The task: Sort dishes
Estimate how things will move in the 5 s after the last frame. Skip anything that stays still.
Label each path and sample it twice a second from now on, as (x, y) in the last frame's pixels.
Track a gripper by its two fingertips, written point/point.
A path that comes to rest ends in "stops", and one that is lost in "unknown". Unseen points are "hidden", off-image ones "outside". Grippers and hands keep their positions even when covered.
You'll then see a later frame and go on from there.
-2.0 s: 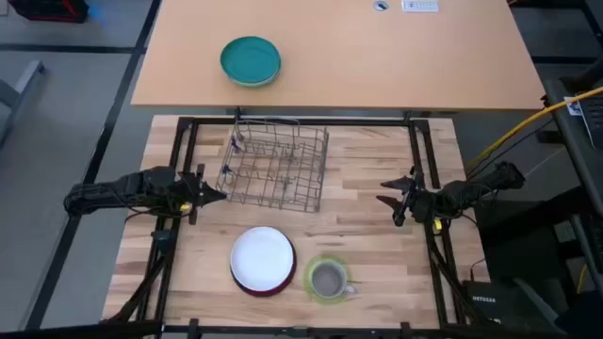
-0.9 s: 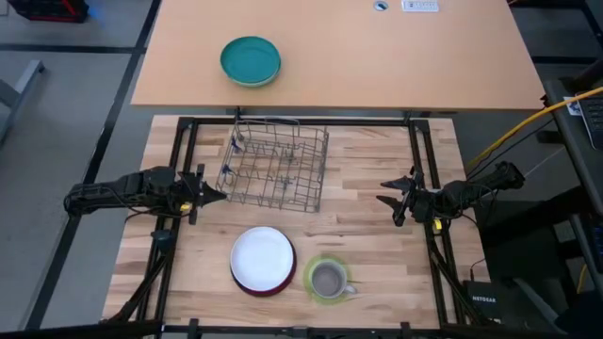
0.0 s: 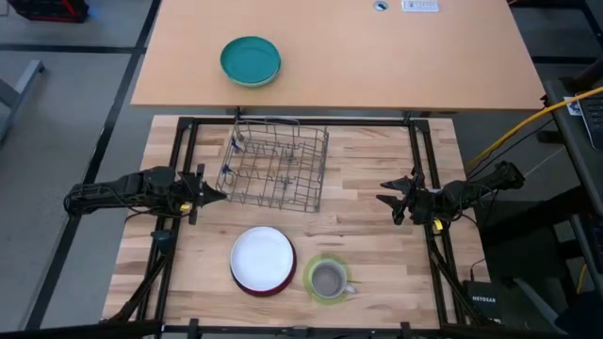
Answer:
robot's left gripper: (226, 197)/(226, 197) (227, 196)/(227, 196) (220, 180)/(220, 180) (229, 190)/(229, 190) (246, 244)/(246, 244) (265, 268)/(264, 268) (272, 271)/(272, 271) (268, 269)/(263, 278) (245, 279)/(238, 288) (244, 274)/(237, 282) (242, 274)/(237, 280)
robot's right gripper: (377, 196)/(381, 186) (377, 202)/(380, 190) (377, 202)/(381, 190) (378, 206)/(380, 194) stops

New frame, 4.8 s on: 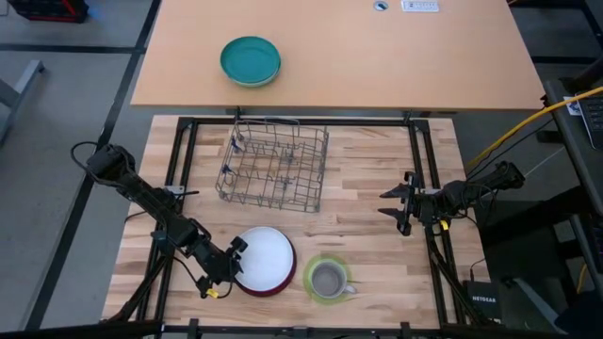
white plate: (262, 259) (262, 259) (268, 259) (275, 260) (285, 240) (284, 189) (271, 162) (257, 148) (254, 153) stops
robot's left gripper: (243, 273)/(236, 281) (240, 276)/(239, 278) (244, 282)/(244, 282) (259, 287)/(259, 287) (272, 264)/(272, 264) (273, 216)/(273, 216) (267, 161)/(267, 161) (256, 154)/(256, 154) (255, 158)/(255, 158) (255, 159)/(255, 159) (254, 160)/(257, 163)
robot's right gripper: (379, 210)/(380, 198) (379, 210)/(380, 198) (379, 210)/(380, 198) (379, 210)/(380, 198) (377, 202)/(380, 190) (377, 190)/(382, 178) stops

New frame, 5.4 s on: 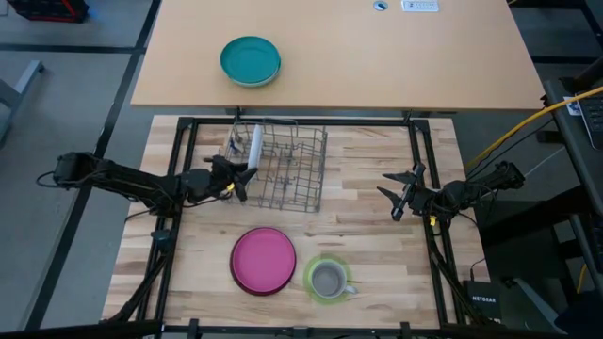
pink plate: (263, 260) (263, 260) (263, 260) (263, 260) (263, 260) (263, 260) (262, 260) (262, 261) (266, 263) (275, 261) (277, 226)
robot's left gripper: (254, 166)/(258, 171) (247, 160)/(250, 164) (246, 186)/(243, 191) (267, 249)/(263, 258) (272, 297)/(269, 306) (259, 288)/(257, 297) (255, 286)/(253, 294) (256, 285)/(254, 293) (261, 294)/(261, 294) (276, 295)/(276, 295) (279, 248)/(279, 248)
robot's right gripper: (377, 188)/(383, 176) (377, 188)/(382, 176) (377, 188)/(382, 176) (377, 195)/(381, 183) (384, 225)/(381, 212) (376, 227)/(373, 215) (374, 222)/(372, 209) stops

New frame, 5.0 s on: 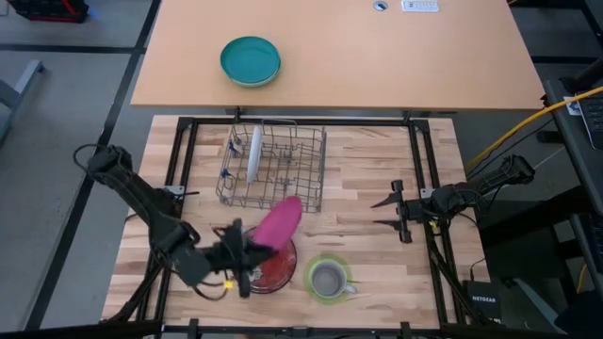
white plate: (254, 154) (254, 154) (254, 154) (255, 153) (256, 150) (258, 148) stops
pink plate: (277, 226) (280, 188) (284, 165) (282, 158) (276, 159) (275, 152) stops
robot's left gripper: (279, 248)/(279, 248) (287, 198)/(287, 198) (295, 165)/(295, 165) (282, 155)/(282, 155) (277, 153)/(277, 153) (276, 148)/(276, 148) (276, 140)/(276, 140) (278, 144)/(278, 144) (277, 149)/(277, 149) (274, 150)/(276, 150) (272, 146)/(275, 146)
robot's right gripper: (373, 221)/(371, 208) (371, 210)/(371, 197) stops

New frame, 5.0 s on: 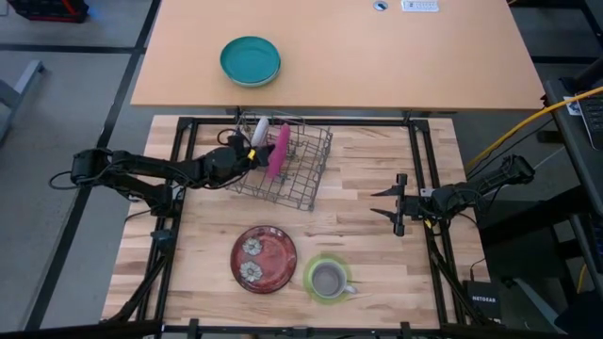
dark red floral plate: (264, 259) (264, 259) (264, 259) (264, 259) (264, 259) (264, 259) (264, 259) (264, 259) (266, 257) (271, 254) (276, 251)
robot's left gripper: (272, 146)/(275, 146) (272, 139)/(274, 138) (280, 148)/(282, 149) (278, 210)/(276, 216) (254, 290)/(249, 296) (247, 289)/(244, 295) (248, 287)/(244, 296) (245, 271)/(238, 282) (245, 269)/(237, 277) (250, 257)/(246, 265) (255, 257)/(252, 262)

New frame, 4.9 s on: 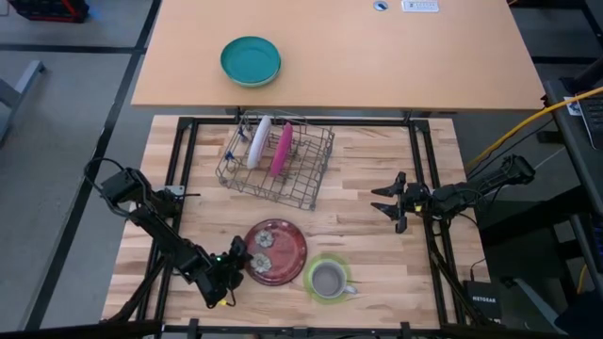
dark red floral plate: (275, 252) (280, 247) (281, 242) (283, 245) (284, 233) (285, 212) (289, 181) (292, 161) (290, 154) (287, 153) (285, 153)
robot's left gripper: (254, 256)/(251, 261) (259, 261)/(258, 262) (266, 264)/(266, 264) (269, 266)/(269, 266) (270, 259)/(270, 259) (270, 235)/(270, 235) (276, 200)/(276, 200) (284, 173)/(284, 173) (285, 160)/(285, 160) stops

